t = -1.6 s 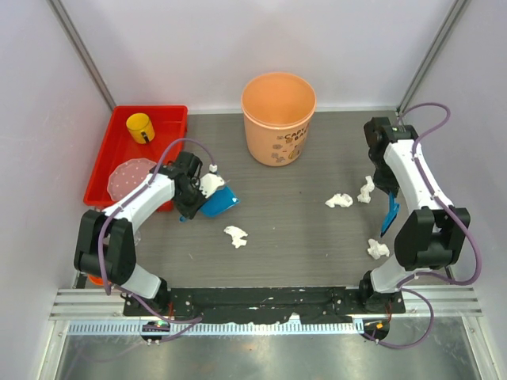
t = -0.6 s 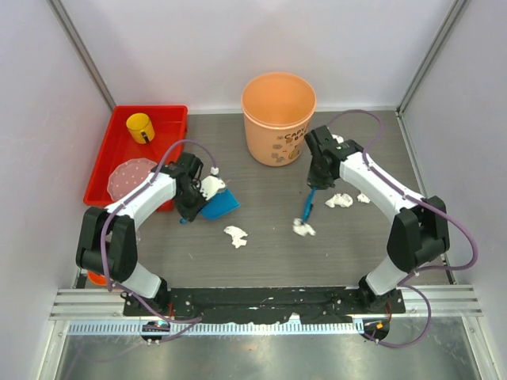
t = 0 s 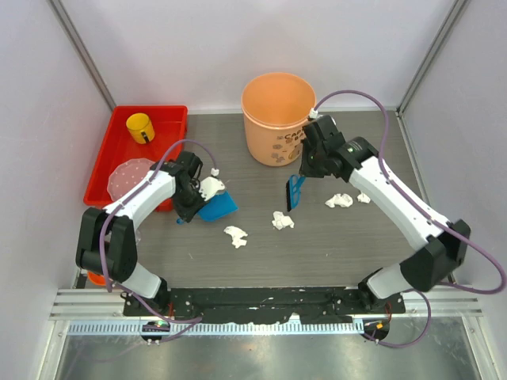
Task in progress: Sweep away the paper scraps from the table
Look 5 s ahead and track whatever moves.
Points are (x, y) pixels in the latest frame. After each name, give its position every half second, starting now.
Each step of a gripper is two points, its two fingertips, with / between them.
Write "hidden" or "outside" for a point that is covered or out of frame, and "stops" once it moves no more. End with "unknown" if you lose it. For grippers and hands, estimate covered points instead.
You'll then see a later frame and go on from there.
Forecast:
blue dustpan: (213, 207) (207, 213) (200, 219) (217, 231) (230, 231) (236, 216) (223, 157) (248, 110) (278, 67) (265, 65) (203, 87)
blue hand brush: (295, 190) (279, 206) (262, 223) (304, 200) (281, 213) (262, 205) (325, 181) (346, 180) (361, 182) (360, 179) hidden
crumpled white paper scrap: (236, 236) (251, 230) (266, 225) (262, 223) (254, 222) (238, 207) (220, 149) hidden hidden hidden hidden
crumpled white paper scrap: (283, 221) (283, 221) (283, 221) (282, 221) (268, 217) (245, 199) (222, 137) (266, 123) (319, 119) (339, 164) (326, 164)
robot's left gripper: (187, 218)/(189, 220) (172, 222)/(173, 224) (171, 228)/(172, 230) (189, 235)/(190, 237) (204, 232)/(205, 235) (208, 224)/(209, 227) (198, 180)/(201, 182) (219, 83)/(222, 86) (246, 67)/(246, 70) (235, 67)/(235, 70) (173, 124)/(175, 126)
robot's right gripper: (301, 173)/(304, 173) (237, 223)/(238, 222) (265, 209)/(267, 209) (318, 188)/(321, 188) (278, 201)/(280, 200) (262, 193)/(264, 193) (324, 164)/(326, 164) (359, 160)/(362, 160) (371, 156)/(374, 157) (364, 152)/(367, 152) (341, 135)/(343, 133)

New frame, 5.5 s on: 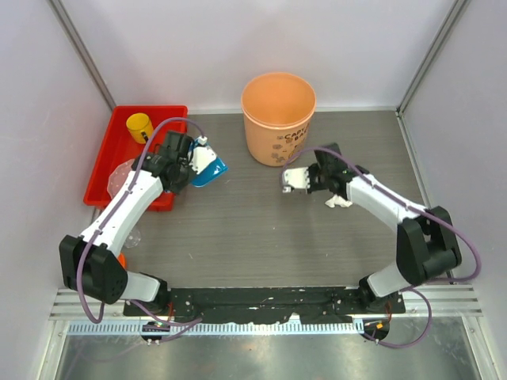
blue dustpan: (206, 169) (210, 179) (227, 217) (236, 219) (238, 219) (232, 222) (229, 222) (232, 220) (234, 218) (244, 211) (235, 203)
blue hand brush: hidden hidden (356, 199) (312, 202) (272, 204) (271, 198) hidden hidden (253, 191) (259, 174) (281, 179)
crumpled white paper scrap: hidden (321, 209) (321, 209) (292, 216) (269, 225) (264, 229) stops
crumpled white paper scrap: (339, 201) (341, 207) (341, 207) (299, 205) (262, 203) (258, 201) (259, 201) (256, 205) (253, 209) (253, 203) (227, 208)
robot's left gripper: (176, 184)/(178, 186) (184, 193)/(186, 195) (200, 224)/(201, 226) (210, 226)/(211, 229) (213, 226)/(215, 229) (206, 224)/(207, 226) (203, 222)/(203, 225) (198, 221)/(199, 224) (207, 227)/(208, 229) (222, 226)/(223, 228) (209, 219)/(210, 221)
robot's right gripper: (321, 176)/(321, 174) (329, 175)/(330, 173) (354, 181)/(356, 180) (312, 187)/(314, 186) (262, 195)/(264, 194) (267, 185)/(270, 184) (278, 183)/(280, 182) (247, 187)/(249, 186) (248, 184)/(250, 183) (261, 168)/(263, 167) (288, 171)/(290, 170)

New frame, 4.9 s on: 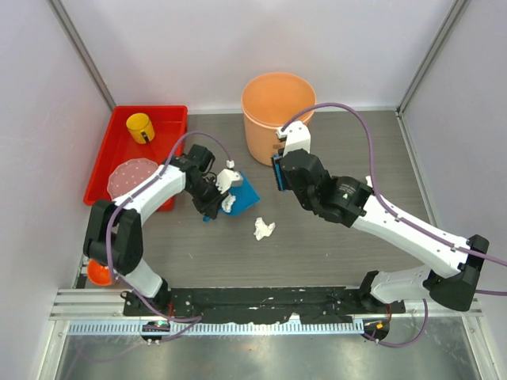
blue dustpan: (237, 197) (224, 231) (224, 236) (234, 222) (243, 196) (244, 150) (238, 71) (269, 68) (254, 69) (210, 128) (214, 177)
blue hand brush: (281, 173) (281, 211) (263, 220) (267, 213) (294, 205) (321, 197) (345, 189) (349, 183) hidden hidden hidden
crumpled white paper scrap: (264, 229) (264, 229) (247, 230) (247, 217) (253, 186) (251, 141) (249, 76) hidden hidden hidden hidden
crumpled white paper scrap: (228, 203) (218, 233) (219, 237) (228, 224) (237, 199) (239, 155) (237, 85) (278, 105) hidden hidden hidden
elongated white paper scrap: (366, 190) (366, 190) (366, 190) (366, 190) (366, 190) (366, 190) (366, 190) (366, 190) (366, 190) hidden (323, 220)
robot's left gripper: (215, 215)/(216, 217) (190, 242)/(190, 245) (196, 234)/(197, 236) (208, 234)/(209, 236) (220, 230)/(221, 232) (216, 169)/(218, 171) (213, 86)/(216, 88) (239, 76)/(240, 79) (225, 76)/(226, 79) (178, 141)/(181, 143) (184, 194)/(185, 196)
robot's right gripper: (285, 165)/(287, 164) (294, 205)/(297, 205) (258, 204)/(260, 204) (267, 194)/(269, 194) (296, 191)/(298, 191) (332, 182)/(334, 182) (353, 176)/(355, 176) (357, 170)/(359, 170) (376, 166)/(378, 165) (331, 185)/(332, 183) (272, 188)/(274, 187)

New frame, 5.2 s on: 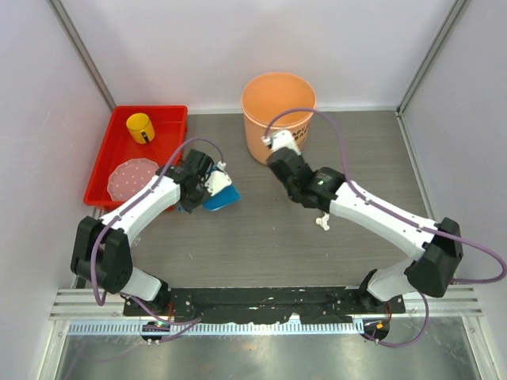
blue dustpan: (217, 195) (224, 212) (231, 230) (236, 231) (240, 229) (240, 200) (234, 102) (244, 60) (261, 58) (246, 60) (215, 145)
blue hand brush: hidden hidden (270, 209) (274, 200) (262, 211) (273, 196) (298, 185) (309, 185) (313, 189) (309, 191) (300, 190)
elongated white paper scrap: (323, 220) (294, 220) (264, 221) (259, 221) (242, 221) (235, 197) (229, 112) (245, 87) (276, 108) hidden hidden
robot's left gripper: (189, 205)/(191, 207) (199, 230)/(200, 232) (205, 237)/(206, 239) (210, 237)/(211, 239) (215, 237)/(216, 239) (214, 219)/(216, 221) (209, 140)/(211, 142) (243, 101)/(245, 103) (235, 72)/(235, 75) (227, 50)/(228, 53) (183, 178)/(186, 181)
robot's right gripper: (296, 171)/(298, 170) (333, 195)/(336, 194) (275, 194)/(277, 193) (279, 187)/(281, 186) (261, 196)/(263, 196) (280, 182)/(282, 182) (311, 172)/(314, 172) (315, 181)/(317, 180) (321, 182)/(323, 181) (317, 184)/(319, 183) (306, 183)/(308, 183)

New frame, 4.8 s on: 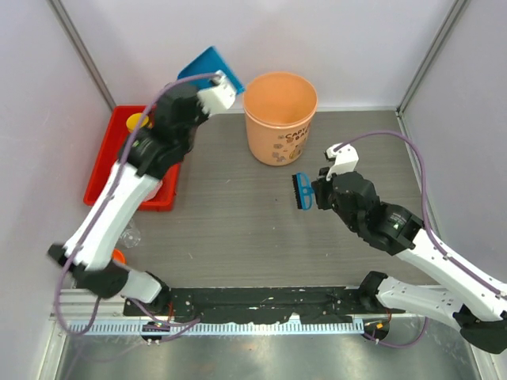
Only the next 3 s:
blue dustpan: (208, 74) (221, 218) (228, 227) (221, 225) stops
blue hand brush: (306, 191) (294, 188) (292, 192) (255, 218) (253, 228) stops
robot's left gripper: (181, 101)/(184, 104) (192, 227)/(194, 229) (200, 232)/(206, 242) (181, 187)/(201, 204) (169, 195)/(191, 206) (172, 196)/(194, 206) (179, 191)/(202, 199)
robot's right gripper: (314, 183)/(317, 183) (301, 181)/(303, 180) (299, 185)/(301, 184) (260, 213)/(262, 211) (241, 228)/(242, 222) (226, 240)/(236, 213) (331, 172)/(359, 171)

